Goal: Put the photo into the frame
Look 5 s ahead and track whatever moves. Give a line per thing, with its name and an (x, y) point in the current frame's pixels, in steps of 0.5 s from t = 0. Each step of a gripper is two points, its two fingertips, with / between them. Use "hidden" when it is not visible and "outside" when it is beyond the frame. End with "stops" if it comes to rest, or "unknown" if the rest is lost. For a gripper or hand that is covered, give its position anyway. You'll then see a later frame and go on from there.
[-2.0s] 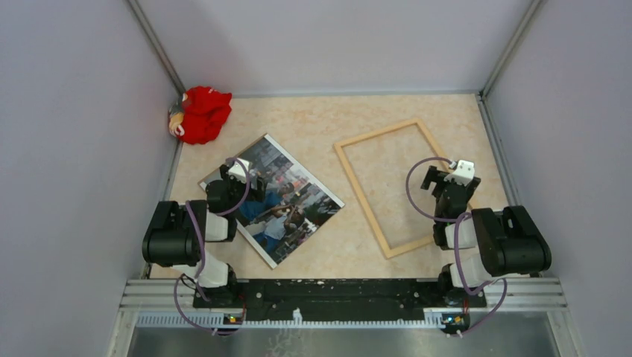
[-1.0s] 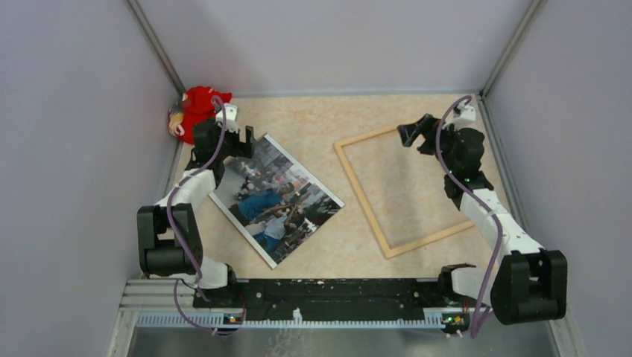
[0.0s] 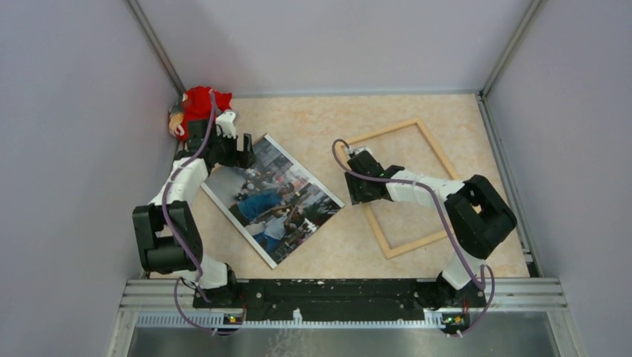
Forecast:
printed photo: (272, 200) (272, 200) (272, 200) (272, 200) (272, 200) (272, 200) (272, 200) (272, 200) (272, 200) (267, 200) (256, 199)
wooden picture frame: (403, 186) (401, 185) (385, 174) (357, 157) (348, 154) (361, 151) (375, 149) (386, 150) (389, 154) (382, 162) (372, 168)
clear plastic sheet: (272, 200) (272, 200) (272, 200) (272, 200) (272, 200) (272, 200) (272, 200) (272, 200) (272, 200) (267, 200) (256, 199)
robot's left gripper: (233, 154)/(256, 159) (233, 155)/(256, 163) (242, 156)/(262, 169) (254, 160)/(271, 171) (254, 156)/(271, 168) (253, 154)/(270, 166) (252, 155)/(270, 167) stops
robot's right gripper: (355, 199)/(368, 195) (356, 195)/(361, 194) (343, 178)/(345, 178) (332, 141)/(333, 141) (324, 122)/(325, 124) (363, 112)/(364, 121) (391, 108)/(398, 124) (401, 109)/(409, 124) (408, 118)/(416, 132) (411, 147)/(418, 150) (397, 166)/(402, 167)

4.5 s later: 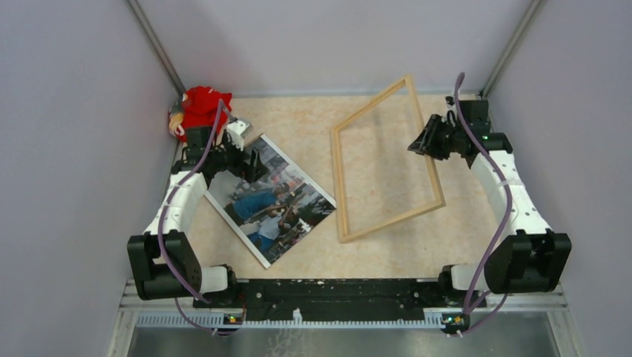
printed photo: (266, 200) (255, 199) (244, 198) (240, 197) (240, 197) (241, 197) (242, 197) (242, 197) (251, 193) (263, 189) (266, 188)
wooden picture frame: (380, 163) (372, 168) (363, 174) (359, 177) (359, 177) (368, 178) (382, 182) (385, 182) (385, 182) (385, 182) (390, 182)
clear plastic sheet: (266, 200) (255, 199) (244, 198) (240, 197) (240, 197) (241, 197) (242, 197) (242, 197) (251, 193) (263, 189) (266, 188)
robot's left gripper: (251, 157)/(269, 170) (249, 157)/(267, 171) (249, 157)/(267, 171) (248, 158)/(267, 171) (232, 163)/(253, 174) (177, 169)/(204, 177) (141, 201)/(169, 210) (145, 205)/(172, 213) (159, 183)/(184, 192) (191, 162)/(214, 173) (189, 157)/(213, 166)
robot's right gripper: (409, 148)/(415, 151) (398, 167)/(403, 168) (403, 185)/(411, 185) (390, 171)/(413, 172) (298, 155)/(318, 152) (322, 172)/(332, 170) (326, 173)/(345, 168) (290, 153)/(310, 150) (284, 174)/(302, 173) (296, 199)/(314, 200) (311, 188)/(331, 190)

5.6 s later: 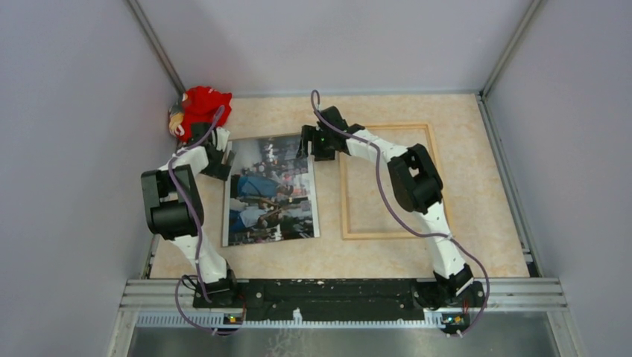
clear plastic sheet: (270, 189) (270, 189) (270, 189) (270, 189) (270, 189) (270, 189) (270, 189) (271, 187) (320, 176) (370, 179) (377, 180)
robot's left gripper: (198, 171)/(223, 178) (199, 169)/(224, 176) (199, 168)/(224, 176) (199, 168)/(223, 175) (199, 168)/(223, 176) (199, 168)/(223, 176) (199, 170)/(223, 178) (198, 175)/(222, 182) (208, 153)/(232, 163) (286, 143)/(304, 158) (324, 153)/(342, 166)
robot's right gripper: (297, 159)/(313, 161) (294, 165)/(312, 163) (294, 172)/(312, 166) (282, 162)/(300, 159) (288, 161)/(301, 165) (286, 157)/(293, 163) (289, 161)/(294, 166) (294, 161)/(294, 161) (353, 136)/(353, 136) (412, 155)/(412, 155) (435, 147)/(435, 147)

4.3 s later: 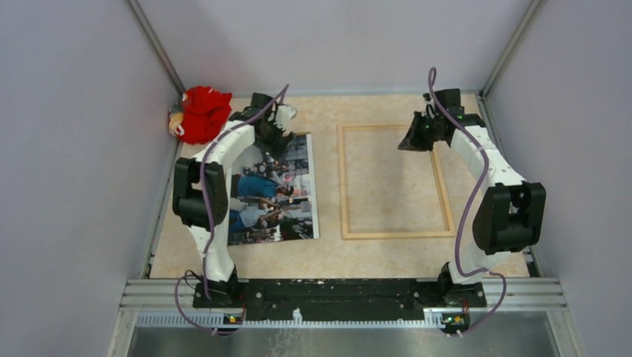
printed photo: (270, 189) (270, 189) (270, 189) (270, 189) (270, 189) (270, 189) (269, 190) (269, 190) (264, 191) (258, 191) (257, 191)
wooden picture frame: (392, 181) (392, 181) (392, 181) (392, 181) (392, 181) (392, 181) (389, 180) (381, 176) (374, 179) (368, 184) (366, 184)
clear plastic sheet: (367, 178) (375, 179) (382, 180) (385, 181) (383, 181) (385, 181) (385, 181) (378, 180) (371, 181) (365, 182) (363, 182)
robot's left gripper: (260, 143)/(280, 158) (319, 148)/(337, 162) (329, 159)/(345, 169) (331, 154)/(342, 162) (324, 155)/(341, 164) (331, 155)/(347, 162) (332, 155)/(345, 159) (329, 151)/(335, 155) (321, 153)/(326, 157) (305, 148)/(321, 160) (287, 166)/(302, 176)
robot's right gripper: (399, 148)/(399, 148) (432, 147)/(432, 147) (431, 150)/(431, 150) (415, 154)/(415, 154) (412, 157)/(412, 157) (419, 161)/(419, 161) (423, 163)/(423, 163) (413, 166)/(413, 166) (396, 171)/(396, 171) (398, 159)/(398, 159) (393, 152)/(393, 152)

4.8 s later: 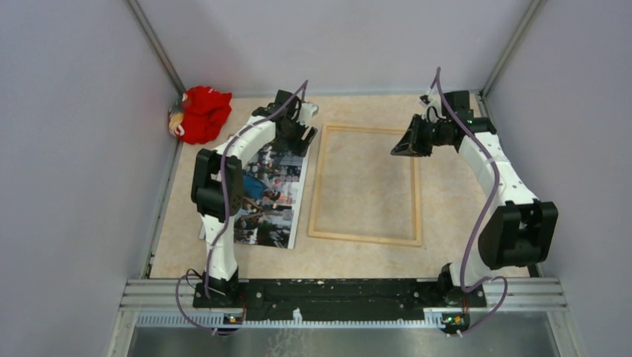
robot's left gripper: (289, 146)/(305, 156) (288, 168)/(302, 178) (289, 168)/(302, 178) (289, 168)/(302, 178) (289, 168)/(302, 178) (288, 166)/(302, 178) (289, 160)/(304, 172) (295, 163)/(309, 176) (298, 166)/(310, 177) stops
robot's right gripper: (393, 153)/(393, 153) (389, 155)/(393, 158) (385, 181)/(392, 188) (388, 195)/(398, 205) (391, 185)/(391, 185) (393, 174)/(393, 174) (397, 178)/(397, 178) (399, 176)/(399, 176) (390, 170)/(390, 170) (387, 160)/(387, 160) (384, 160)/(384, 160)

